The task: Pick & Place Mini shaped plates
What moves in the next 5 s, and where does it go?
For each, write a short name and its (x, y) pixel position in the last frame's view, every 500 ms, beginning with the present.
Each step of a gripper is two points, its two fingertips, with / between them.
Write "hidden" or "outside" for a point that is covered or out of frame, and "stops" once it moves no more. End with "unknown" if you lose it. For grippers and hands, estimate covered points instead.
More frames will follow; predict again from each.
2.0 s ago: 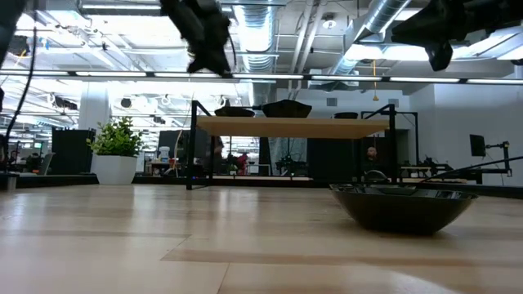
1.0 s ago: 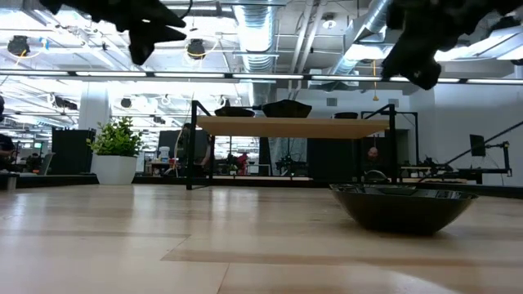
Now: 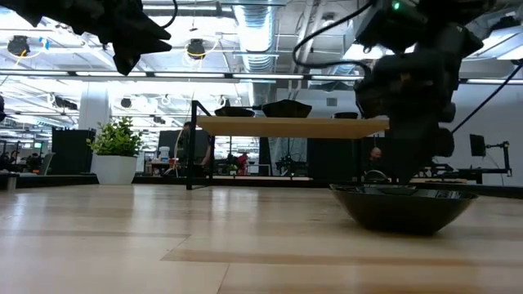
small black plate: (373, 198) (373, 198) (373, 198) (350, 167) (321, 129) (282, 85) (244, 50) (222, 51) stops
robot's left gripper: (171, 47)/(170, 37) (171, 47)/(170, 37) (171, 47)/(170, 37) (171, 47)/(170, 37) (171, 46)/(170, 36) (188, 43)/(187, 33) (212, 40)/(212, 29) (210, 47)/(213, 40) (209, 47)/(212, 43) (211, 41)/(211, 41) (208, 50)/(208, 50)
robot's right gripper: (390, 172)/(396, 183) (392, 193)/(398, 200) (380, 199)/(386, 205) (382, 202)/(383, 203) (343, 148)/(343, 148) (276, 51)/(276, 51) (259, 47)/(259, 47) (238, 45)/(238, 45) (237, 40)/(237, 40) (230, 35)/(235, 36) (267, 36)/(276, 35)

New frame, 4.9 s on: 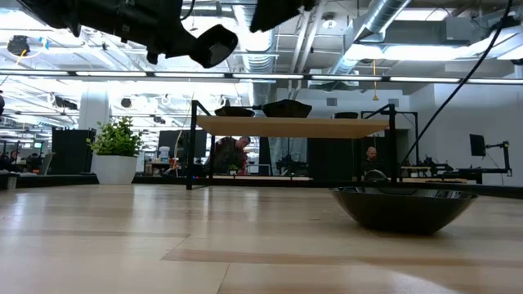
small black plate: (214, 47) (236, 56) (238, 78) (232, 93) (236, 103) (235, 107) stops
robot's left gripper: (208, 49)/(208, 49) (234, 63)/(234, 63) (231, 82)/(231, 81) (227, 98)/(227, 97) (230, 106)/(230, 105) (228, 110)/(228, 110) (225, 112)/(230, 109) (220, 96)/(226, 91) (230, 54)/(234, 45) (195, 17)/(195, 4) (167, 17)/(165, 2)
robot's right gripper: (251, 28)/(260, 28) (328, 63)/(336, 63) (353, 24)/(356, 32) (370, 8)/(370, 18) (371, 4)/(370, 15) (371, 4)/(370, 15) (370, 4)/(370, 14) (370, 4)/(370, 14) (373, 0)/(371, 12) (394, 21)/(389, 37) (417, 106)/(415, 119)

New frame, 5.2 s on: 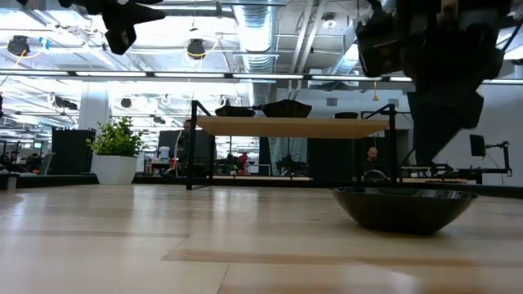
small black plate: (404, 210) (404, 210) (407, 210) (409, 210) (371, 173) (306, 111) (241, 49) (223, 35) (219, 33) (218, 30) (221, 33)
robot's left gripper: (165, 14)/outside (164, 12)/outside (164, 11)/outside (164, 11)/outside (164, 11)/outside (191, 8)/outside (206, 29)/(209, 18) (209, 40)/(214, 31) (211, 37)/(214, 33) stops
robot's right gripper: (425, 146)/(425, 157) (412, 166)/(416, 182) (421, 207)/(423, 219) (413, 207)/(414, 212) (379, 165)/(379, 166) (269, 37)/(269, 37) (252, 33)/(252, 33) (237, 28)/(237, 28) (236, 27)/(236, 27) (229, 15)/(238, 19) (281, 12)/(291, 14)

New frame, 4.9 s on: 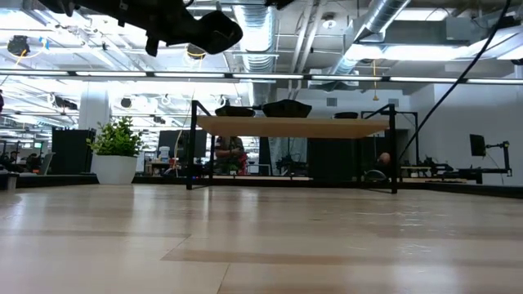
small black plate: (218, 33) (234, 35) (241, 62) (235, 79) (235, 94) (236, 105) stops
robot's left gripper: (212, 36)/(212, 36) (224, 39)/(225, 38) (243, 69)/(244, 68) (233, 83)/(234, 81) (234, 108)/(235, 107) (231, 110)/(233, 109) (228, 112)/(233, 107) (222, 90)/(228, 84) (200, 30)/(201, 20) (160, 19)/(158, 7) (151, 32)/(146, 21)
robot's right gripper: (266, 2)/(276, 4) (324, 30)/(330, 30) (354, 30)/(358, 29) (401, 31)/(404, 34) (418, 6)/(417, 16) (418, 5)/(417, 15) (417, 3)/(416, 14) (417, 3)/(416, 13) (429, 7)/(427, 17) (437, 9)/(432, 22) (437, 21)/(432, 33)

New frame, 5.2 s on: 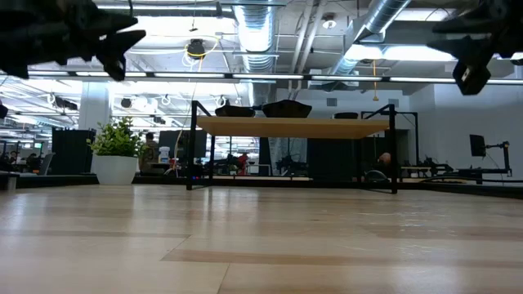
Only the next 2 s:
robot's left gripper: (145, 31)/(137, 21) (132, 32)/(122, 21) (135, 29)/(125, 18) (134, 35)/(123, 25) (134, 34)/(123, 24)
robot's right gripper: (435, 30)/(430, 43) (433, 33)/(427, 45) (430, 23)/(425, 34) (429, 41)/(424, 51) (430, 40)/(425, 50)

